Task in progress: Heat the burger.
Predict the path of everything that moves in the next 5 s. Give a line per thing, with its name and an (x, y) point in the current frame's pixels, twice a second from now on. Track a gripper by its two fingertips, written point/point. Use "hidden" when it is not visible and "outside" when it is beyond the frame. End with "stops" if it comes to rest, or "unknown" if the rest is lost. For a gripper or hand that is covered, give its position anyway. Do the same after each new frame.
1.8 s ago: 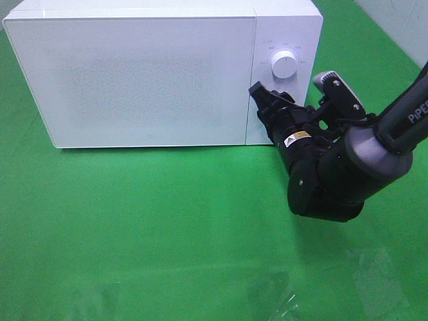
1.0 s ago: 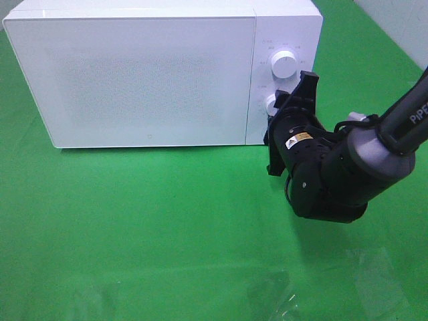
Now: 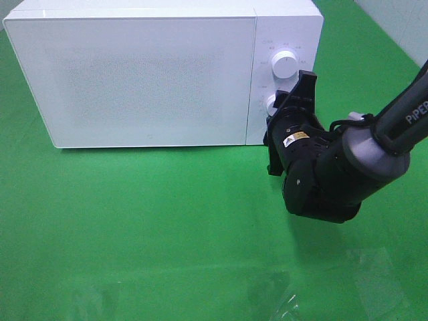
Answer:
black robot gripper: (281, 97)/(275, 115) (280, 98)/(277, 129) (274, 96)/(269, 129) (273, 106)/(267, 130) (320, 142)/(321, 163) (405, 177)/(413, 195) outside outside outside outside outside

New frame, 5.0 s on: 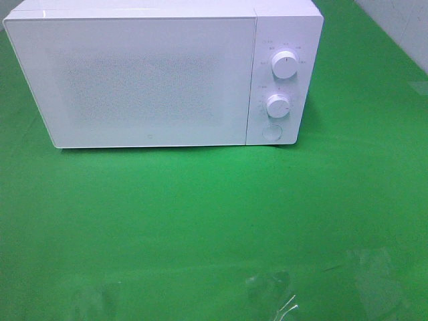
black robot gripper: outside outside outside (399, 85)/(395, 103) (353, 110)/(345, 137) (309, 132)/(298, 158) (297, 135)/(292, 152) (286, 138)/(287, 147) (286, 138)/(287, 145) (278, 134)/(278, 141) (273, 133)/(274, 139)

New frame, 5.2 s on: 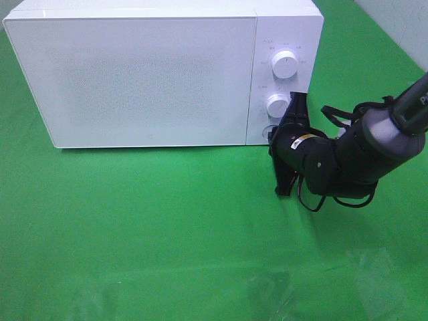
white microwave door: (139, 83) (139, 83) (138, 85) (135, 95) (131, 105) (98, 136) (83, 146) stops
black robot gripper: (272, 132)/(272, 138) (271, 132)/(272, 138) (271, 130)/(271, 136) (269, 129)/(270, 135) (268, 129)/(269, 135) (268, 129)/(269, 135) (282, 124)/(282, 131) (266, 127)/(277, 141) (251, 131)/(272, 151) (254, 135)/(271, 155) (266, 131)/(271, 151)

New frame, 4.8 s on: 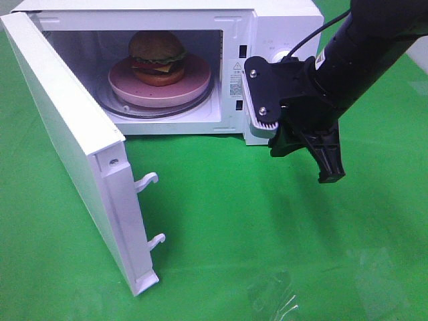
pink plate: (160, 80) (160, 80) (160, 80) (160, 80) (160, 81) (161, 82) (162, 83) (163, 87) (158, 96) (161, 108) (166, 114)
burger: (157, 58) (157, 58) (157, 58) (157, 58) (157, 58) (158, 59) (159, 59) (163, 62) (154, 69) (152, 82) (156, 88)
black robot gripper: (272, 140)/(274, 152) (256, 118)/(267, 148) (228, 102)/(241, 139) (197, 90)/(208, 129) (182, 86)/(189, 126) (180, 87)/(185, 120) (178, 87)/(180, 115) (176, 94)/(177, 108) (174, 100)/(175, 113) (179, 111)/(180, 124) (189, 117)/(190, 128)

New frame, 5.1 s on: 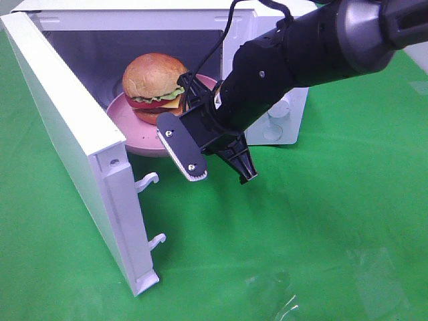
pink plate: (167, 114) (183, 120) (206, 128) (243, 137) (289, 139) (346, 132) (404, 125) hidden hidden hidden (427, 241)
burger: (157, 89) (174, 91) (197, 96) (237, 100) (261, 102) hidden hidden hidden hidden hidden hidden
black robot gripper: (191, 118)/(192, 129) (215, 123)/(214, 135) (248, 133)/(247, 145) (300, 149)/(297, 163) (331, 159)/(328, 174) outside outside outside outside (424, 226)/(420, 237) (410, 234)/(405, 245)

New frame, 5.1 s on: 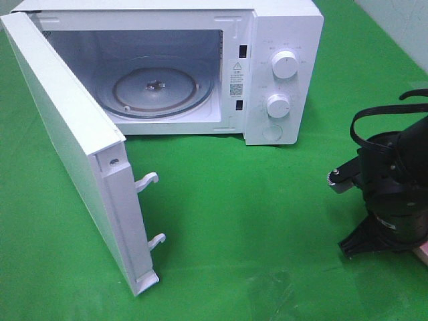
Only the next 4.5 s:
pink plate: (427, 241) (427, 223) stops
black robot gripper: (407, 235)/(401, 247) (396, 221)/(368, 237) (384, 200)/(368, 216) (396, 206)/(405, 225) outside outside outside outside outside outside

